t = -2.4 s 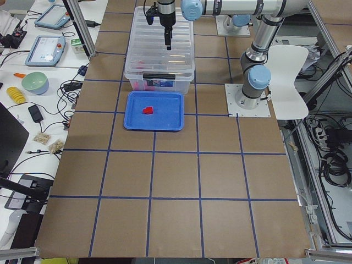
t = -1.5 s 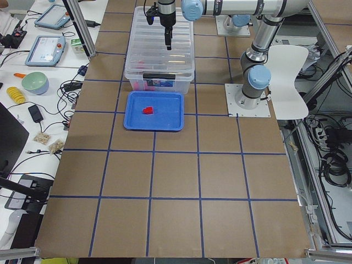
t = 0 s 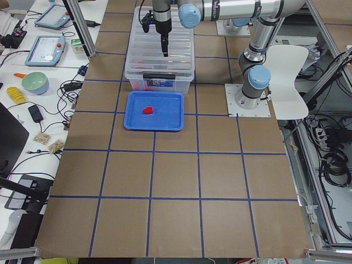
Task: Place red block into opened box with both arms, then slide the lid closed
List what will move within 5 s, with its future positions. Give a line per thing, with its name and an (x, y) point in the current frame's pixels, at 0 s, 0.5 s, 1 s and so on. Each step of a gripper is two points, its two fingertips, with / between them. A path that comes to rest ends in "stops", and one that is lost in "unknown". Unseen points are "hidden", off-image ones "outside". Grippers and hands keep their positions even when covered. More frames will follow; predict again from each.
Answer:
red block: (148, 111) (148, 111) (148, 111) (148, 111) (148, 111) (148, 111) (147, 110) (145, 109) (143, 107) (140, 96) (144, 83)
clear ribbed plastic lid: (162, 40) (162, 39) (162, 38) (162, 36) (162, 32) (163, 27) (163, 23) (164, 21) (164, 18) stops
robot's left gripper: (166, 56)/(167, 45) (161, 76)/(161, 64) (155, 96)/(155, 82) (149, 107)/(150, 93) (146, 114)/(146, 101) (147, 118)/(147, 105) (150, 118)/(149, 105) (151, 114)/(151, 109) (146, 111)/(146, 105) (142, 100)/(143, 95) (142, 80)/(143, 75)
robot's right gripper: (164, 12)/(164, 5) (164, 13)/(164, 5) (164, 10)/(163, 3) (164, 9)/(163, 1) (165, 7)/outside (166, 3)/outside outside outside outside outside outside

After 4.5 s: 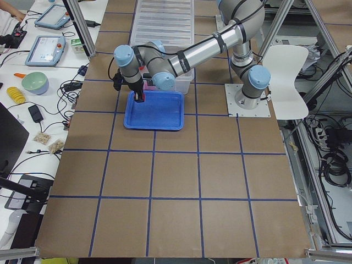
red block: (140, 97) (144, 84) (148, 72) (152, 59) (154, 65) hidden hidden hidden hidden hidden hidden
robot's left gripper: (142, 101)/(143, 96) (142, 82)/(142, 77) (147, 65)/(148, 60) (154, 63)/(154, 58) (156, 69)/(157, 64) (158, 75)/(158, 70) (158, 78)/(158, 74) (159, 81)/(159, 76) (154, 78)/(155, 67) (147, 65)/(149, 54) (151, 56)/(152, 45)

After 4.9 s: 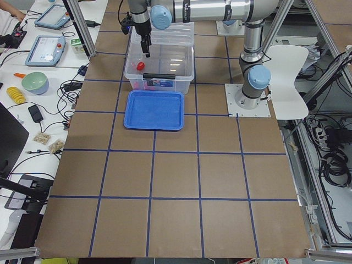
clear ribbed plastic lid: (164, 16) (164, 16) (164, 17) (164, 17) (163, 21) (163, 26) (162, 32) (162, 37) (161, 41) stops
robot's left gripper: (149, 57)/(150, 46) (154, 54)/(155, 43) (159, 51)/(160, 40) (161, 52)/(162, 41) (161, 52)/(162, 41) (158, 53)/(159, 42) (161, 48)/(161, 37) (164, 42)/(165, 30) (165, 41)/(166, 29) stops
robot's right gripper: outside outside outside outside outside outside (167, 5)/outside (166, 8)/(167, 2) (166, 10)/(166, 3) (163, 4)/outside outside

